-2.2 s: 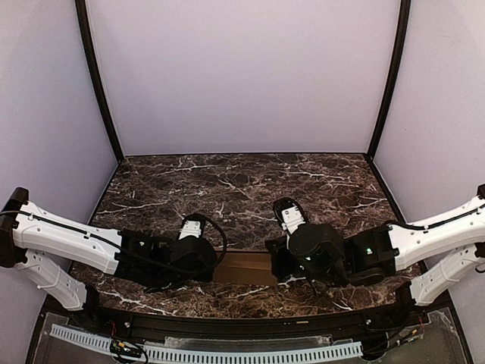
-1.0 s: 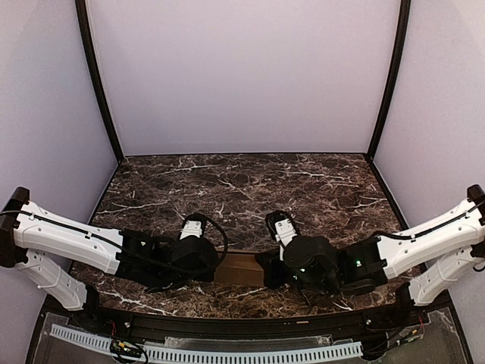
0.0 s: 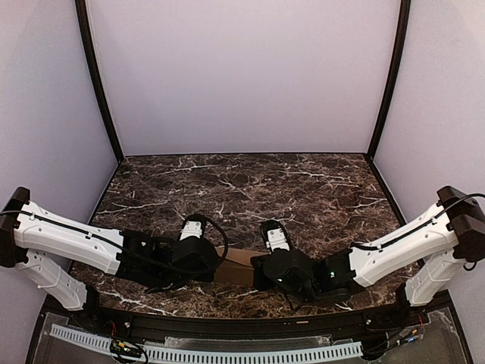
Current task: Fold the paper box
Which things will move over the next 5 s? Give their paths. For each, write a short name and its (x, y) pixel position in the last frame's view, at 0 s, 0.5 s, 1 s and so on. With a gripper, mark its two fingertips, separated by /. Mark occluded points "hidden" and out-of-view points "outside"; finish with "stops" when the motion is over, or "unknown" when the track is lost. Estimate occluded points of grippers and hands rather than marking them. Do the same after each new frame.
robot's left gripper: (210, 260)/(211, 260) (195, 281)/(209, 285) (214, 242)/(215, 242) (215, 265)/(215, 265) (207, 278)/(208, 278) (217, 244)/(218, 244) (216, 257)/(216, 257) (220, 259)/(221, 259) stops
robot's right gripper: (252, 263)/(252, 263) (251, 263)/(251, 263) (251, 263)/(252, 263) (251, 264)/(251, 264) (252, 266)/(252, 266) (252, 266)/(252, 266) (252, 266)/(252, 266) (253, 267)/(253, 267) (275, 261)/(276, 261) (288, 272)/(288, 272) (286, 256)/(286, 256)

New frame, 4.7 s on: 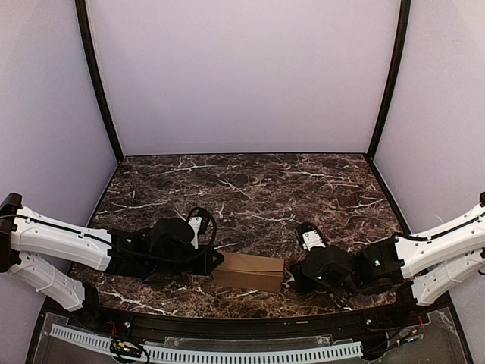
robot's right gripper: (291, 267)/(291, 267) (285, 264)/(285, 264) (288, 264)/(288, 264) (283, 266)/(283, 266) (283, 266)/(284, 266) (281, 256)/(281, 256) (293, 282)/(293, 282) (284, 262)/(284, 262) (284, 268)/(284, 268) (279, 254)/(280, 254) (282, 267)/(282, 267)

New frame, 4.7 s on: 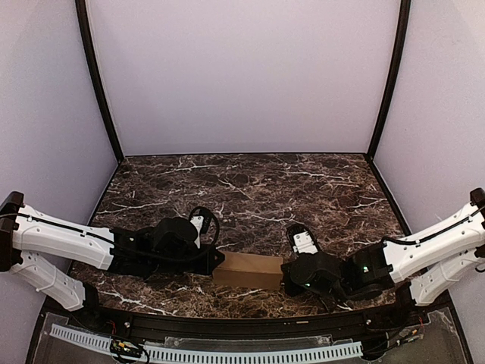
robot's left gripper: (222, 260)/(223, 260) (222, 260)/(223, 260) (222, 259)/(223, 259) (204, 261)/(205, 261) (196, 260)/(197, 260) (204, 262)/(204, 263) (207, 263)/(207, 263) (202, 242)/(204, 242) (225, 238)/(226, 238) (247, 254)/(247, 255) (250, 258)/(251, 258)
robot's right gripper: (282, 267)/(282, 267) (281, 264)/(281, 264) (253, 263)/(253, 263) (247, 265)/(247, 265) (247, 265)/(247, 265) (247, 265)/(247, 265) (247, 265)/(247, 265) (258, 262)/(258, 262) (265, 296)/(265, 296) (263, 298)/(263, 298) (262, 277)/(263, 277)

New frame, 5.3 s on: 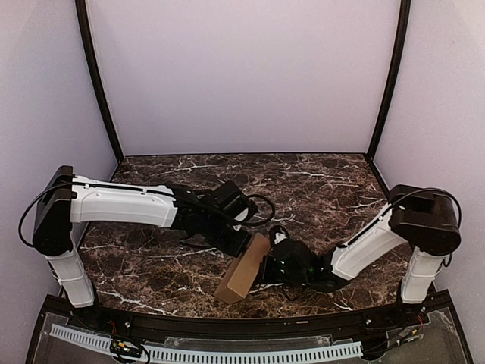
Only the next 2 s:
brown cardboard box: (243, 268) (243, 259) (254, 266) stops
robot's left gripper: (243, 251)/(244, 251) (229, 238)/(230, 238) (231, 231)/(232, 232) (190, 211)/(216, 221) (149, 178)/(182, 188)
robot's right gripper: (254, 265)/(254, 265) (267, 237)/(267, 237) (294, 222)/(294, 222) (297, 220)/(317, 213) (328, 179)/(353, 178)

